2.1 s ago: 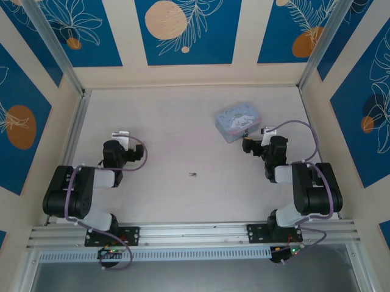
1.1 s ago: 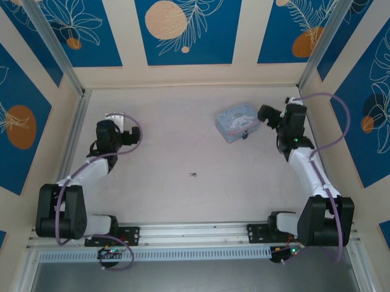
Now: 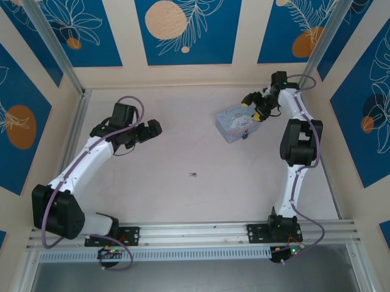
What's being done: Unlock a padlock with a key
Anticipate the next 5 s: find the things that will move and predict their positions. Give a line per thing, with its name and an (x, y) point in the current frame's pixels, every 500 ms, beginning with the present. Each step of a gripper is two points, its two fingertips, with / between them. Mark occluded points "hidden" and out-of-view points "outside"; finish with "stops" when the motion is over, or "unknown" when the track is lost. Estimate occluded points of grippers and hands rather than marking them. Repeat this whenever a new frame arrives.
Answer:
light blue tin box: (238, 122) (234, 124) (232, 125) (216, 134) (197, 143) (200, 141) stops
small blue padlock: (245, 136) (242, 136) (238, 139) (220, 149) (201, 157) (202, 156) (202, 155) (202, 155) (202, 155) hidden hidden
robot's left gripper: (137, 138)/(156, 129) (142, 139)/(162, 130) (144, 139)/(163, 131) (150, 140)/(169, 132) (160, 142)/(177, 133) (176, 136)/(193, 128) (176, 132)/(194, 125) (154, 133)/(174, 124) (144, 147)/(164, 139) (144, 148)/(164, 140) (147, 150)/(165, 140)
robot's right gripper: (246, 107)/(256, 117) (242, 99)/(253, 110) (250, 104)/(260, 114) (226, 121)/(237, 129) (209, 122)/(222, 132) (216, 130)/(229, 140) (220, 132)/(234, 142) (210, 166)/(224, 168) (198, 168)/(209, 167) (195, 167)/(204, 165) (195, 168)/(203, 166)

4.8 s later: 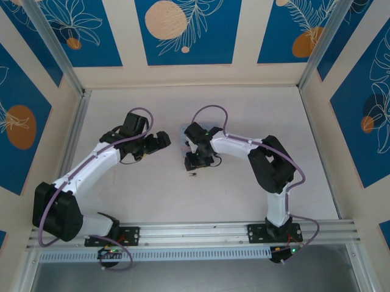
robot's right gripper: (193, 166)/(201, 164) (197, 164)/(206, 162) (192, 150)/(201, 150) (197, 155)/(206, 153) (196, 170)/(204, 168) (195, 169)/(202, 168) (195, 169)/(201, 168) (196, 170)/(201, 168) (195, 172)/(202, 171) stops

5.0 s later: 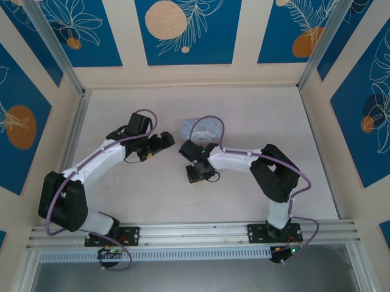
robot's left gripper: (152, 151)/(170, 142) (152, 151)/(170, 142) (155, 145)/(172, 135) (171, 126)/(180, 115) (182, 127)/(184, 124) (186, 132)/(188, 129) (190, 133)/(191, 131) stops
robot's right gripper: (196, 175)/(203, 173) (199, 174)/(200, 174) (201, 168)/(201, 168) (203, 134)/(203, 134) (202, 135)/(202, 135) (202, 133)/(202, 133) stops

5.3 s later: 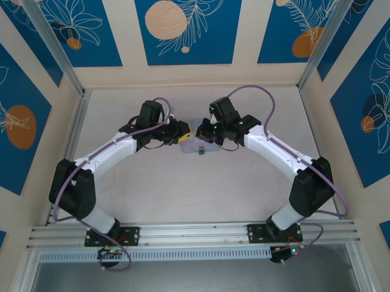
small metal keys on a ring: (194, 134) (203, 170) (205, 183) (205, 183) (205, 184) (207, 187) stops
robot's left gripper: (189, 133)/(192, 130) (174, 139)/(187, 128) (171, 141)/(186, 130) (163, 141)/(179, 129) (162, 142)/(177, 131) (162, 144)/(177, 132) (162, 143)/(177, 132) (162, 143)/(177, 132) (161, 143)/(176, 131) (158, 141)/(173, 129) (158, 141)/(173, 129)
robot's right gripper: (202, 132)/(202, 132) (210, 167)/(211, 167) (202, 166)/(223, 169) (203, 178)/(221, 177) (207, 178)/(213, 177) (203, 178)/(218, 177) (206, 181)/(218, 181) (205, 185)/(217, 185) (203, 189)/(214, 188) (192, 181)/(202, 180) (202, 178)/(214, 176)

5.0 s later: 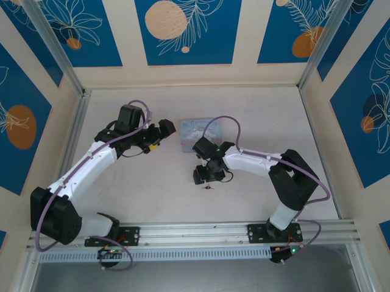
small metal keys on a ring: (208, 187) (208, 187) (208, 191) (208, 191) (208, 191) (207, 189) (206, 179) (203, 165) (201, 157) stops
robot's left gripper: (158, 141)/(173, 129) (157, 142)/(172, 130) (158, 142)/(173, 130) (158, 142)/(173, 130) (158, 142)/(173, 130) (159, 142)/(174, 130) (164, 141)/(178, 130) (186, 145)/(193, 139) (196, 152)/(200, 149) (199, 151)/(202, 148) (200, 151)/(202, 149)
robot's right gripper: (202, 178)/(214, 176) (203, 184)/(213, 182) (205, 188)/(217, 186) (205, 187)/(215, 185) (210, 187)/(214, 185) (210, 185)/(211, 184) (210, 172)/(211, 172) (208, 160)/(209, 161) (206, 153)/(206, 153) stops

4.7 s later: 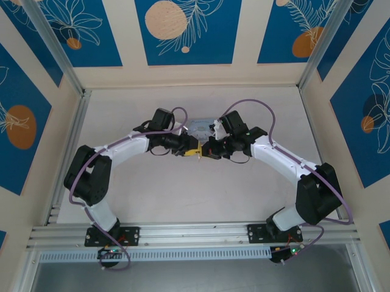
small metal keys on a ring: (200, 155) (200, 155) (199, 151) (200, 135) (202, 123) (204, 111) (204, 108) stops
robot's left gripper: (199, 151)/(202, 149) (200, 151)/(201, 150) (199, 149)/(199, 149) (198, 124)/(198, 124) (198, 105)/(198, 105) (200, 100)/(200, 100) stops
robot's right gripper: (205, 152)/(205, 152) (205, 152)/(206, 152) (204, 149)/(215, 154) (215, 125)/(229, 137) (219, 100)/(223, 109) (210, 95)/(212, 100) (206, 96)/(207, 100) (206, 98)/(207, 102) (205, 100)/(206, 105) (207, 101)/(207, 103) (211, 104)/(213, 112)

